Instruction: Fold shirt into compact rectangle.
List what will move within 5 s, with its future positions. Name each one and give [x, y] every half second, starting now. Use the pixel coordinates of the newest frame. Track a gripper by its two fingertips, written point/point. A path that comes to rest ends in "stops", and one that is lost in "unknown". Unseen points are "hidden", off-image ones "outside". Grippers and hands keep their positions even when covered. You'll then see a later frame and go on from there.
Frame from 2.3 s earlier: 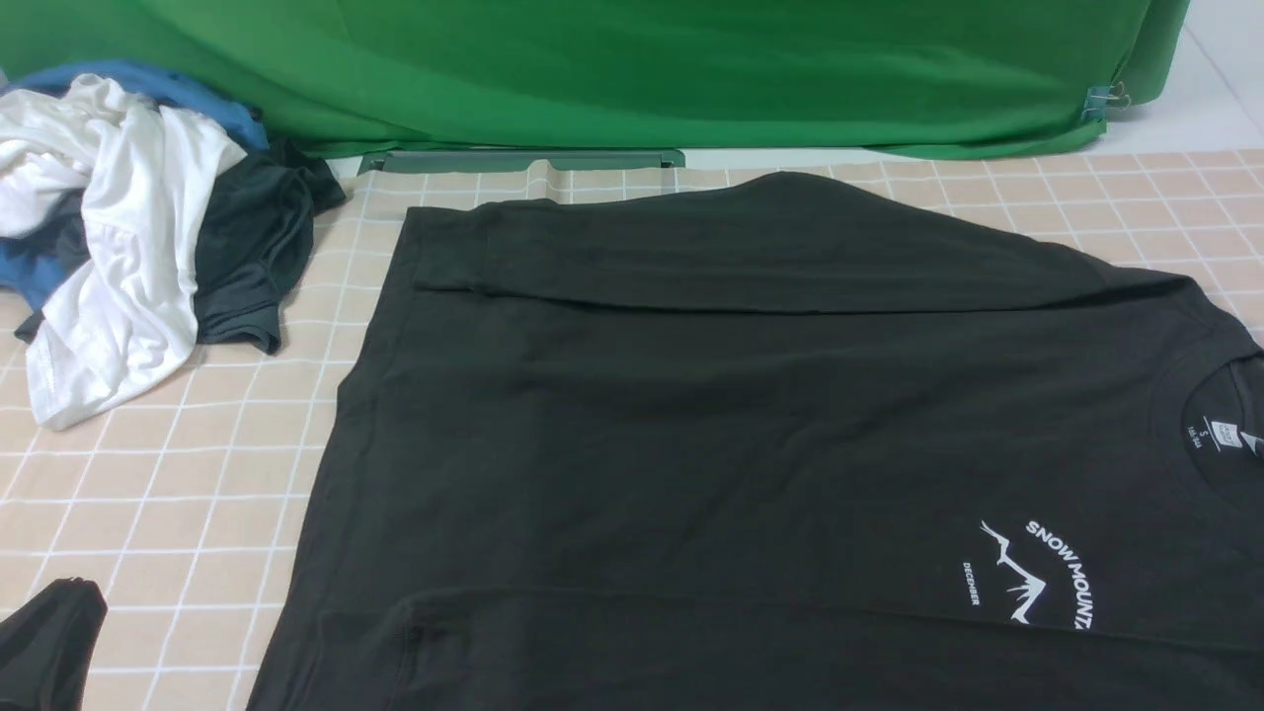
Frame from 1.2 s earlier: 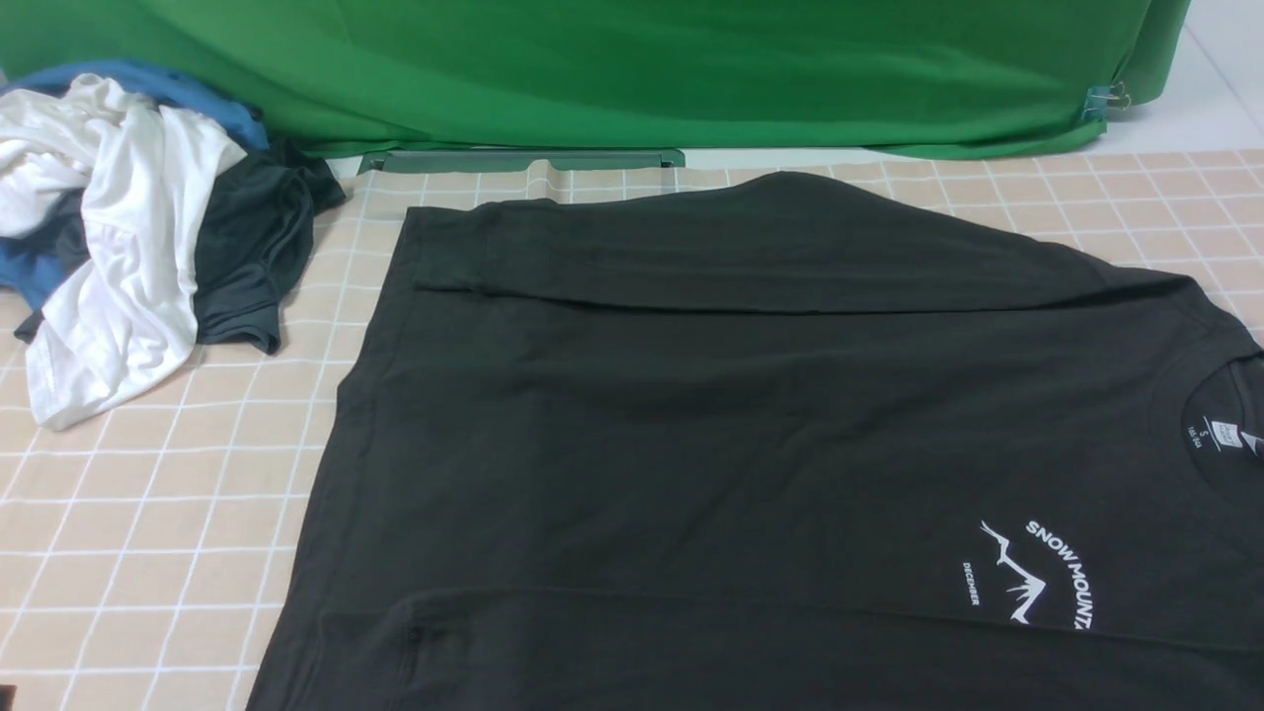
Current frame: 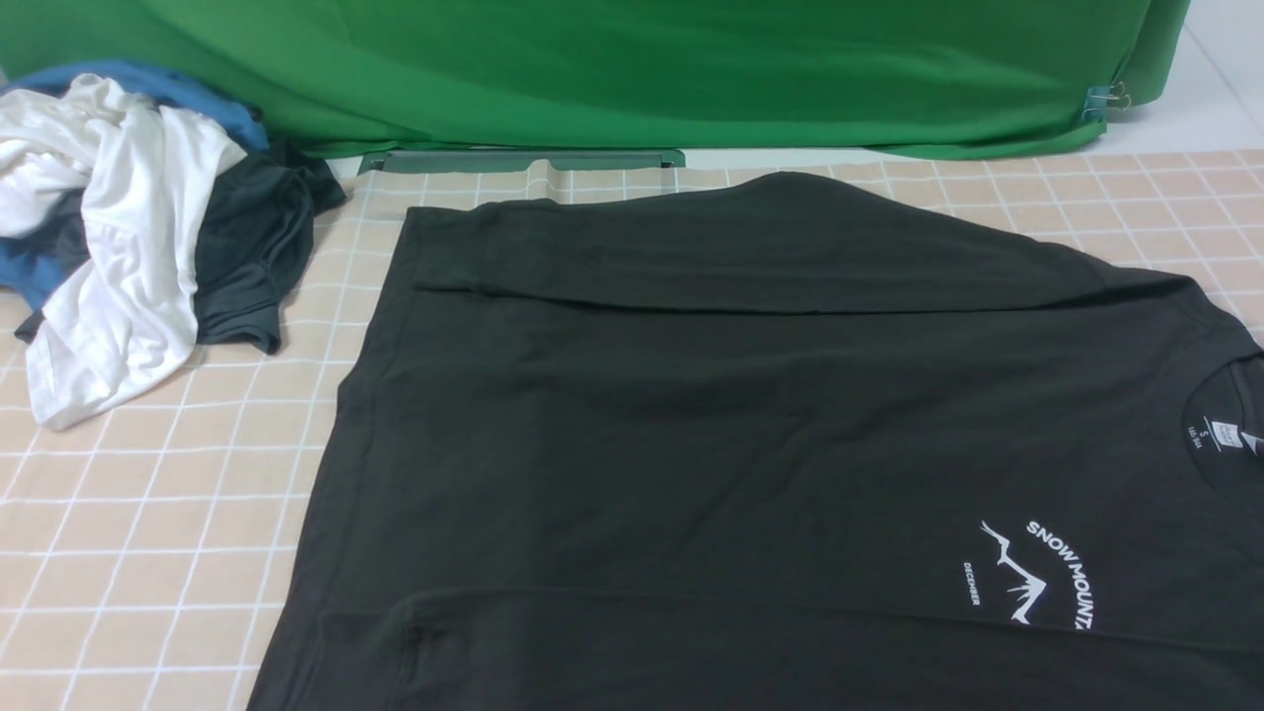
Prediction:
robot's left gripper: outside [237, 541]/[240, 542] [312, 641]/[330, 647] [324, 624]/[380, 642] [363, 593]/[368, 595] [395, 317]/[400, 319] [410, 310]/[414, 312] [413, 281]/[448, 298] [418, 229]/[484, 239] [422, 284]/[482, 283] [445, 270]/[450, 270]
robot's right gripper: outside outside [1185, 499]/[1192, 496] [1182, 472]/[1188, 470] [1182, 470]/[1188, 468] [1181, 460]/[1188, 457] [1180, 451]/[1187, 448] stops

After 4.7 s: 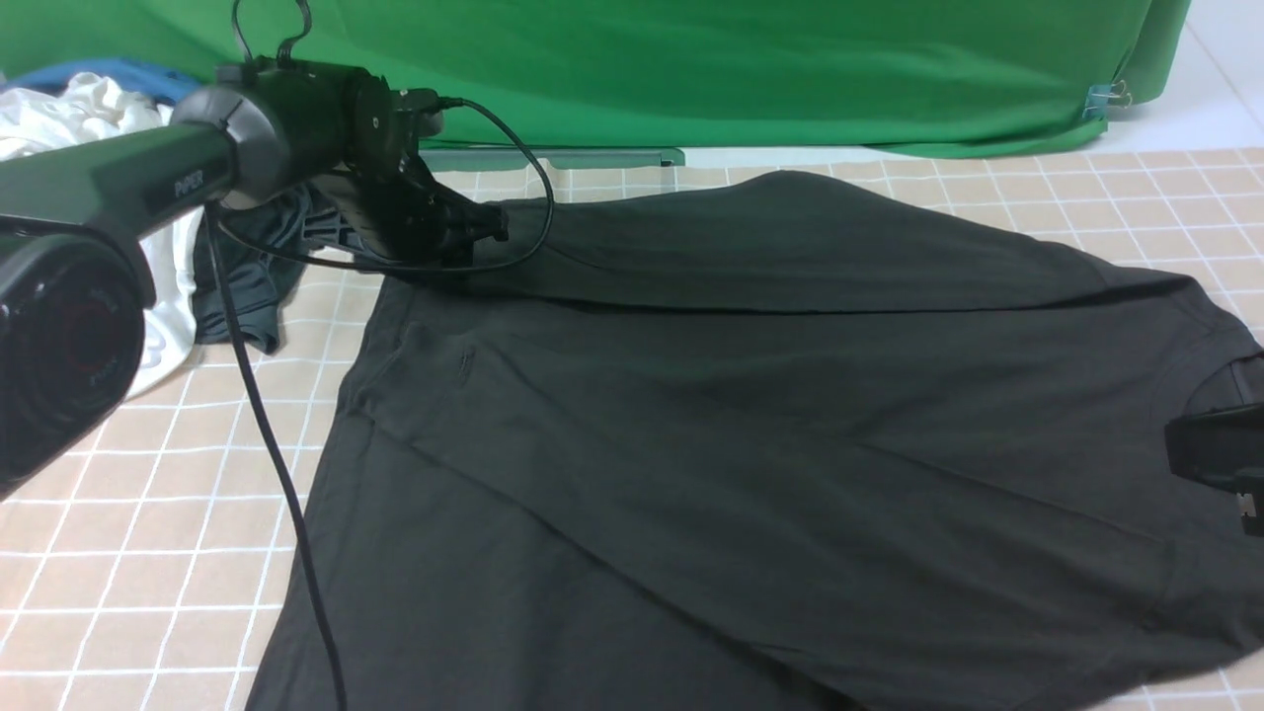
dark long-sleeve shirt: [756, 472] [752, 468] [752, 478] [751, 482] [751, 482] [751, 482] [751, 482] [751, 482] [751, 482] [751, 423] [751, 363]
robot's left gripper: [434, 283]/[472, 283] [425, 223]/[430, 223] [390, 326]/[396, 325] [366, 451]/[374, 451] [253, 590]/[323, 597] outside outside outside [262, 681]/[268, 681] [300, 371]/[307, 369] [370, 142]/[375, 140]
robot's right gripper: [1177, 445]/[1189, 441] [1177, 443]/[1189, 440] [1175, 444]/[1191, 439] [1175, 444]/[1191, 439] [1170, 470]/[1185, 466] [1144, 484]/[1159, 480] [1156, 592]/[1171, 586] outside/[1068, 679] outside/[1004, 695] [1034, 563]/[1040, 555] [998, 267]/[1005, 261]

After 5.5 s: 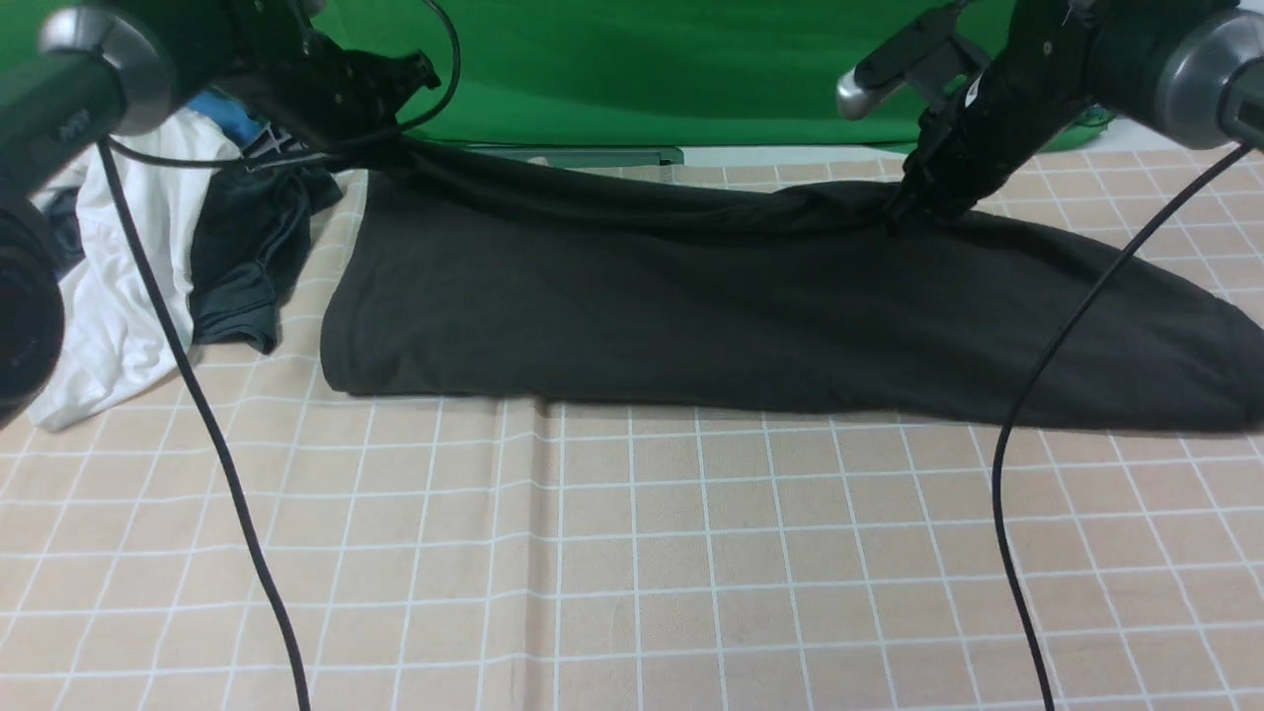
dark long-sleeve shirt: [751, 304] [755, 310] [759, 316] [760, 318] [760, 318] [760, 318] [763, 319] [760, 324] [752, 353] [718, 478] [690, 578]
robot's left gripper: [405, 165]/[413, 161] [394, 187]/[425, 179] [444, 233]/[446, 233] [425, 263]/[427, 263] [370, 339]/[372, 340] [347, 327]/[392, 332] [361, 378]/[426, 380] [385, 382]/[392, 383] [367, 362]/[375, 363] [236, 614]/[246, 613] [117, 630]/[201, 633]
robot's right gripper: [913, 210]/[922, 203] [879, 174]/[886, 171] [802, 267]/[806, 265] [847, 146]/[852, 144] [1051, 122]/[1055, 121] [1240, 260]/[1245, 260] outside [1218, 397]/outside [1245, 418]/[1257, 418] outside outside

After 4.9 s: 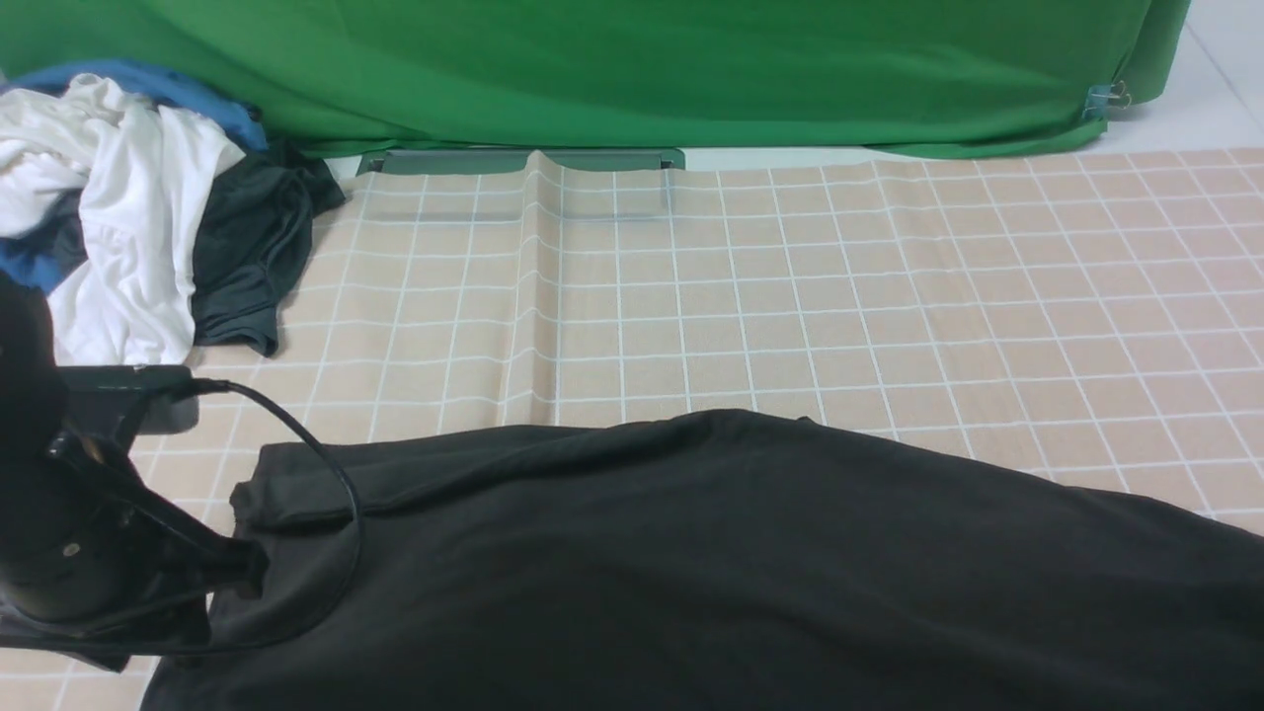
dark long-sleeve shirt: [691, 579] [687, 576] [683, 573] [683, 573] [683, 573] [696, 566] [614, 560] [532, 557] [490, 565] stops
robot's left gripper: [134, 654]/[190, 655] [294, 562]/[312, 562] [383, 439]/[386, 439] [326, 397]/[329, 397] [288, 515]/[291, 515] [278, 514]/[281, 514] [254, 468]/[258, 468] [58, 367]/[63, 367] outside outside [196, 422]/[200, 422]
robot's right gripper: outside outside outside outside [1254, 645]/outside outside [952, 390]/[969, 389] [485, 418]/[503, 414] [242, 533]/[273, 525] [323, 448]/[387, 421] [580, 210]/[585, 208]

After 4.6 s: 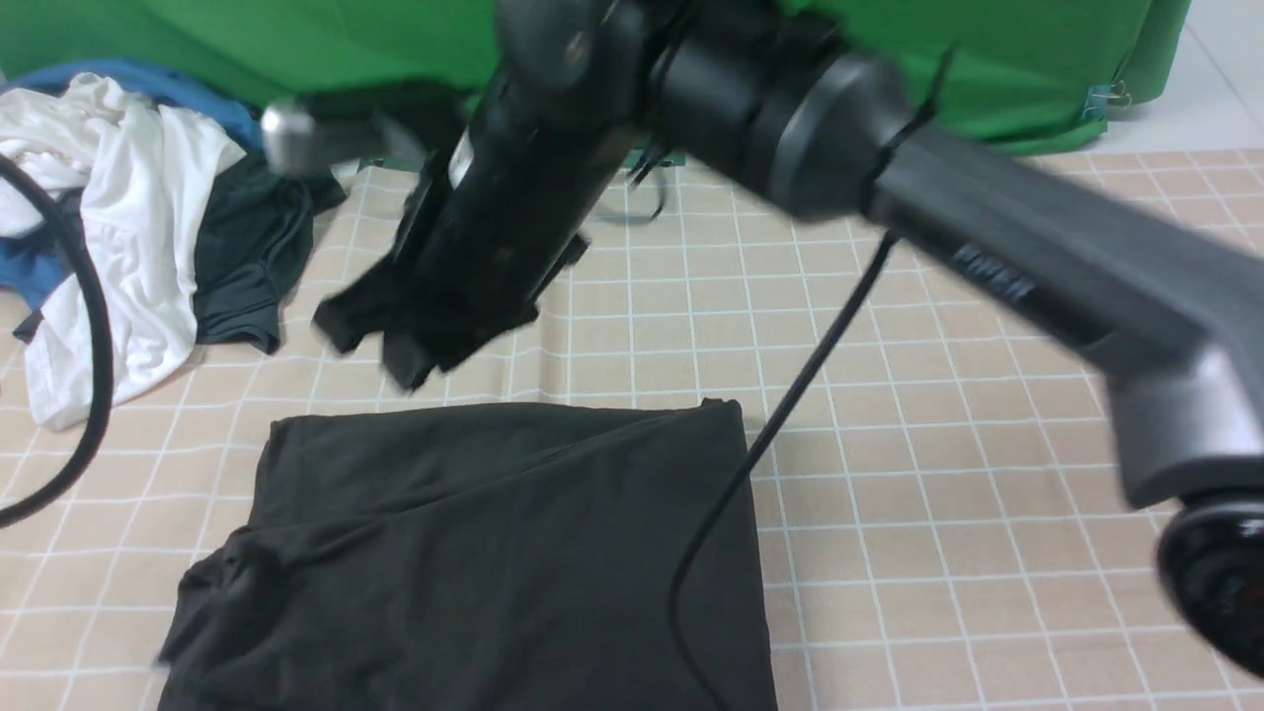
dark long-sleeve shirt: [488, 565] [488, 565] [488, 565] [488, 565] [614, 454] [656, 425] stops
robot's left gripper: outside [254, 484]/[257, 483] [267, 701]/[270, 701] [251, 626]/[255, 626] [229, 563]/[232, 563] [225, 573]/[228, 573] [160, 546]/[164, 546] [65, 533]/[69, 533] [54, 530]/[58, 530] [27, 514]/[32, 515] [23, 566]/[27, 566]
robot's right gripper: [382, 367]/[422, 352] [642, 235]/[647, 233] [702, 399]/[780, 375] [676, 457]/[722, 446] [778, 293]/[794, 292] [860, 256]/[911, 249] outside outside outside stops

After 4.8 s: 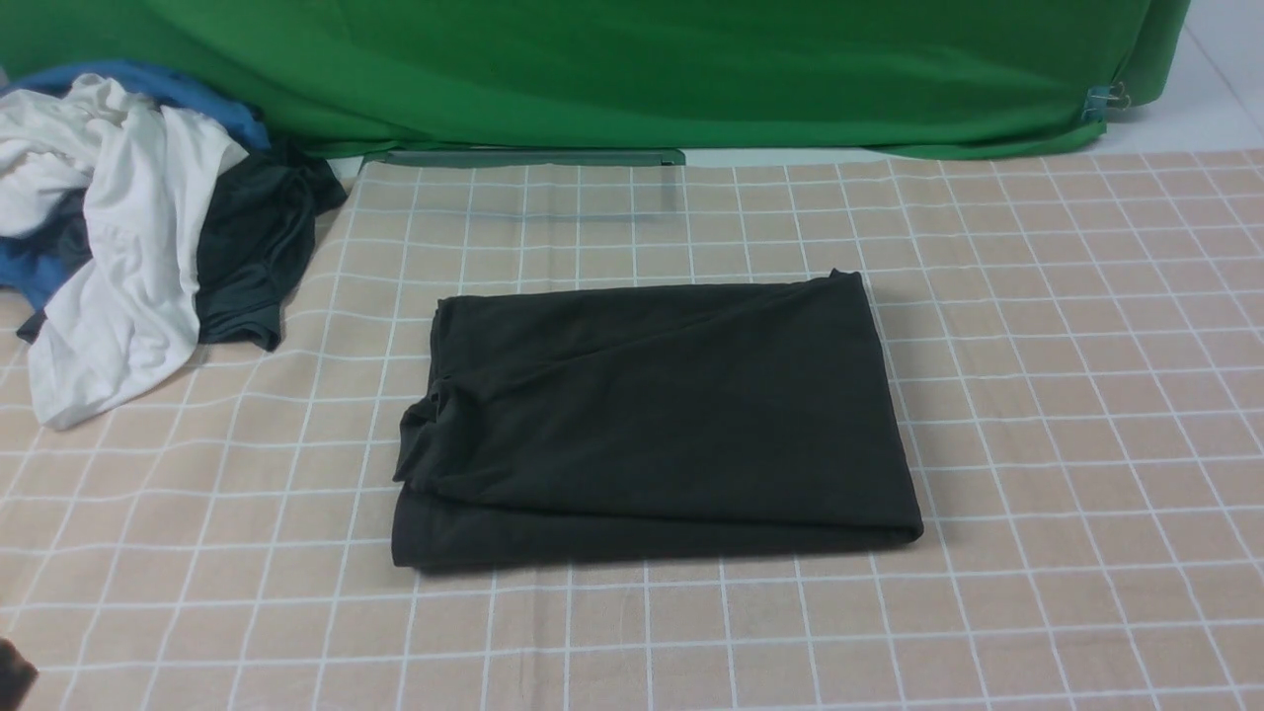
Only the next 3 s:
robot's left gripper: outside [62, 605]/[67, 605] stops

